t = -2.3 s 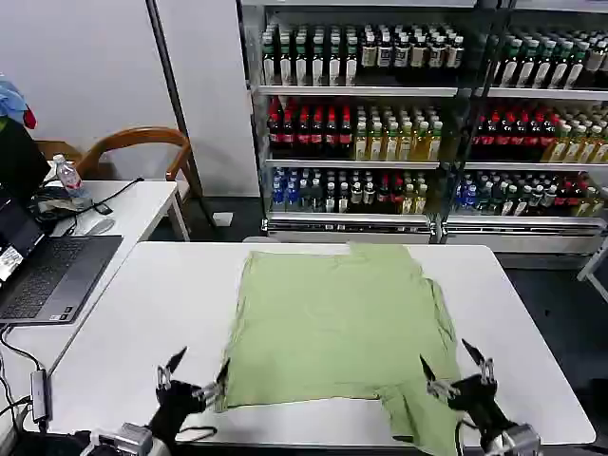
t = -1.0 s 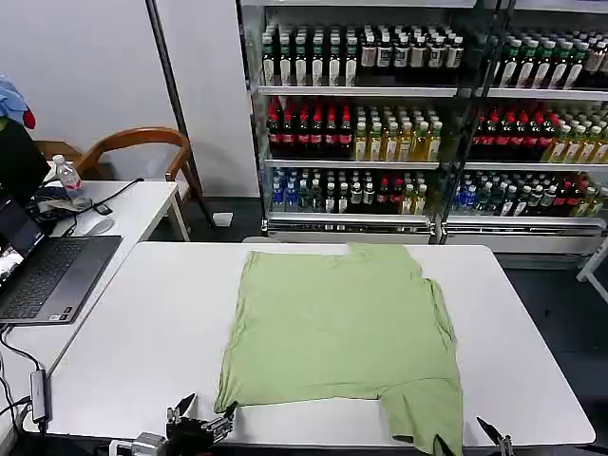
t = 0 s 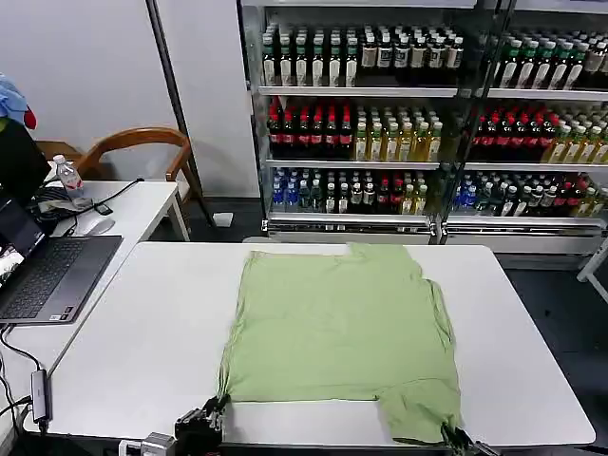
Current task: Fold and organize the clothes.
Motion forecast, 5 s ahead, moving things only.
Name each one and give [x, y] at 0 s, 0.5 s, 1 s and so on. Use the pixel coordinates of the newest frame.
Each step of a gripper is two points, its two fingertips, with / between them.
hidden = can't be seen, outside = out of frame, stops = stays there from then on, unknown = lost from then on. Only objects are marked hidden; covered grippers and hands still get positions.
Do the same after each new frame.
light green shirt: [346, 333] [344, 322] [343, 311] [341, 303] [340, 301] [340, 300] [340, 300] [340, 300] [339, 303] [336, 309] [335, 323]
robot's left gripper: [223, 394]/[225, 394] [223, 362]/[225, 362] [234, 325]/[235, 325] [241, 310]/[243, 311] [225, 302]/[253, 306] [226, 304]/[253, 308] [216, 311]/[245, 316] [230, 325]/[231, 325] [234, 331]/[236, 331] [234, 337]/[236, 338] [222, 360]/[224, 361]
robot's right gripper: [446, 426]/[446, 426] [444, 362]/[444, 362] [442, 319]/[442, 319] [432, 307]/[432, 307] [409, 311]/[437, 301] [416, 303]/[445, 295] [425, 323]/[456, 315] [441, 335]/[441, 335] [438, 340]/[438, 340] [434, 347]/[434, 347] [441, 372]/[441, 372]

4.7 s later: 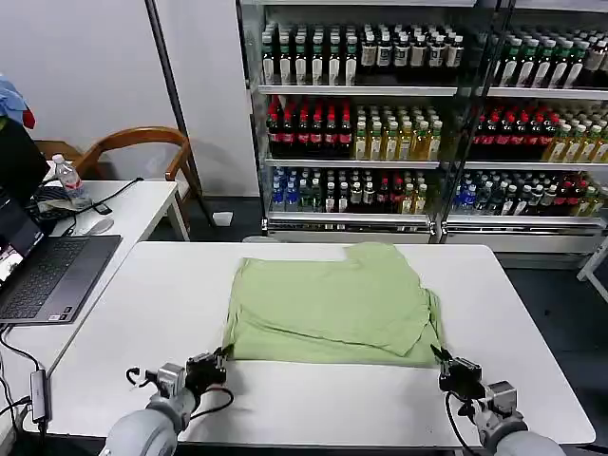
light green shirt: [335, 311] [334, 332] [333, 349] stops
robot's left gripper: [230, 346]/[232, 346] [218, 369]/[219, 370] [199, 384]/[232, 394] [191, 381]/[226, 393] [194, 339]/[227, 348] [205, 300]/[235, 307] [212, 285]/[238, 291] [215, 281]/[241, 287] [229, 288]/[231, 288] [233, 291]/[234, 291] [235, 291]/[236, 291]
robot's right gripper: [436, 354]/[436, 354] [443, 385]/[443, 385] [431, 410]/[465, 397] [438, 388]/[473, 375] [423, 324]/[456, 317] [393, 277]/[421, 272] [375, 256]/[401, 253] [377, 262]/[402, 261] [387, 265]/[387, 265] stops

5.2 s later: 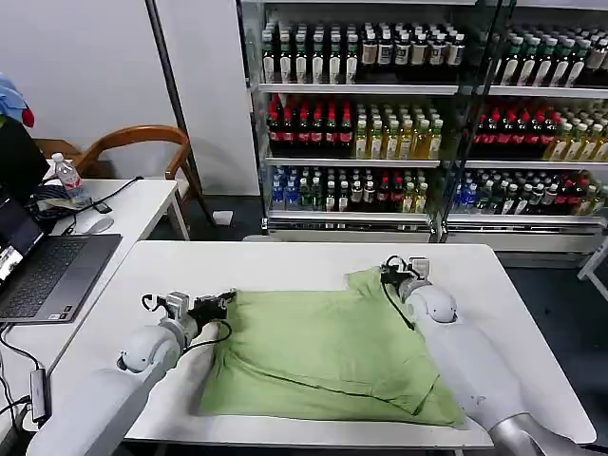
light green shirt: [333, 352] [334, 353] [335, 357] [335, 363] [335, 367] [334, 370] [334, 374] stops
robot's left gripper: [234, 292]/[235, 292] [235, 299]/[236, 299] [231, 307]/[232, 308] [229, 313]/[230, 314] [223, 320]/[225, 321] [219, 327]/[220, 327] [215, 328]/[217, 329] [217, 335]/[219, 335] [215, 340]/[217, 340] [202, 342]/[230, 352] [198, 336]/[228, 344]
robot's right gripper: [386, 267]/[386, 267] [395, 270]/[395, 270] [406, 290]/[406, 290] [413, 300]/[413, 300] [418, 311]/[418, 311] [425, 331]/[425, 331] [435, 342]/[435, 342] [437, 351]/[437, 351] [440, 356]/[440, 356] [424, 365]/[457, 361] [440, 348]/[476, 345]

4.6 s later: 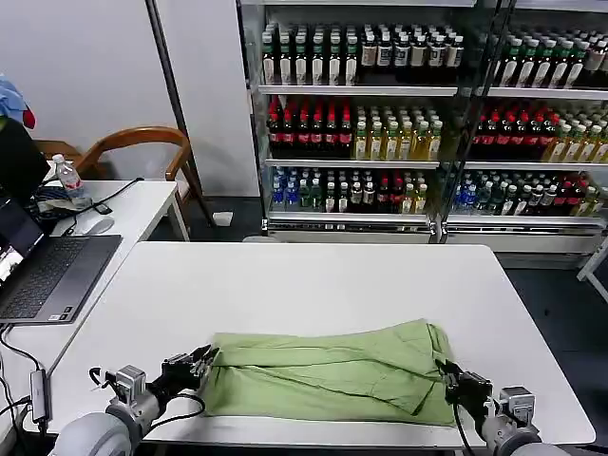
light green shirt: [333, 375] [333, 375] [333, 375] [334, 375] [332, 375] [283, 370] [240, 363] [228, 360] [253, 361] [263, 360] [264, 362]
robot's left gripper: [201, 342]/[229, 352] [198, 338]/[229, 345] [210, 356]/[232, 358] [224, 362]/[225, 362] [229, 362]/[230, 362] [180, 344]/[182, 344] [114, 316]/[116, 316] [153, 311]/[155, 311] [233, 321]/[235, 322] [278, 321]/[280, 322] [281, 322]/[312, 330]
robot's right gripper: [426, 363]/[460, 360] [443, 343]/[480, 339] [448, 333]/[487, 329] [445, 334]/[484, 329] [443, 333]/[481, 328] [442, 330]/[480, 325] [441, 329]/[479, 324] [444, 331]/[482, 326] [451, 333]/[490, 330] [456, 337]/[495, 334] [457, 337]/[496, 334]

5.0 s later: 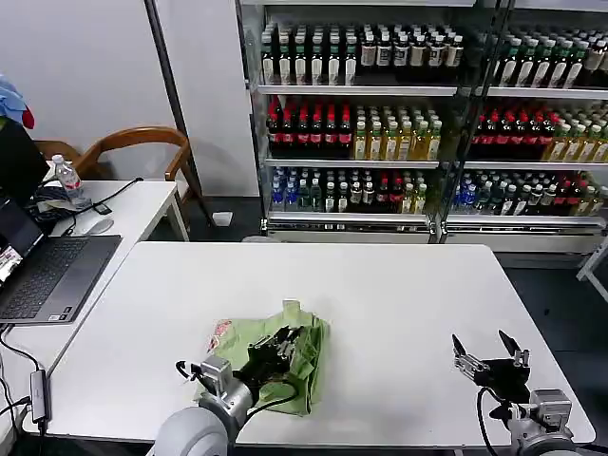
light green shirt: [264, 362] [265, 362] [265, 362] [265, 362] [264, 362] [261, 362] [225, 358] [142, 349] [165, 347] [237, 351] [266, 349]
robot's left gripper: [281, 322]/[312, 330] [282, 310]/[314, 316] [218, 326]/[250, 327] [209, 345]/[218, 345] [217, 352]/[219, 352] [222, 350]/[223, 350] [190, 323]/[192, 323] [107, 306]/[108, 305] [154, 300]/[156, 300] [272, 310]/[274, 310] [292, 300]/[326, 304]
robot's right gripper: [457, 337]/[496, 334] [453, 335]/[492, 332] [448, 330]/[487, 326] [450, 328]/[489, 324] [449, 329]/[488, 326] [448, 330]/[487, 326] [445, 327]/[484, 323] [438, 325]/[476, 322] [438, 329]/[477, 325] [444, 330]/[483, 326] [448, 324]/[487, 320]

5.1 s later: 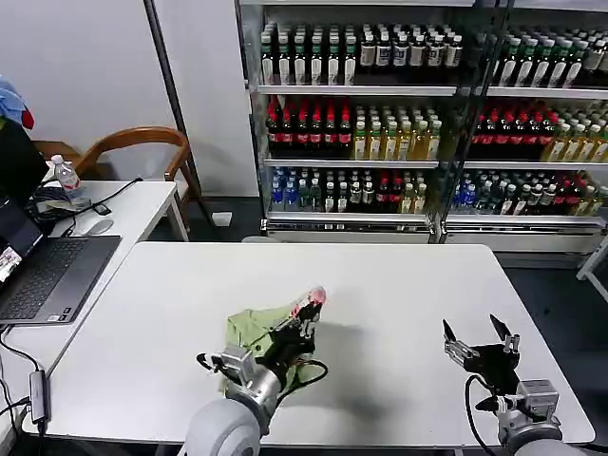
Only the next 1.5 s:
light green shirt: [270, 349] [296, 359] stops
robot's left gripper: [299, 301]/[332, 306] [306, 292]/[340, 298] [207, 277]/[241, 283] [155, 278]/[192, 283]
robot's right gripper: [447, 322]/[487, 318] [435, 306]/[473, 301] [415, 295]/[451, 288] [415, 288]/[451, 281]

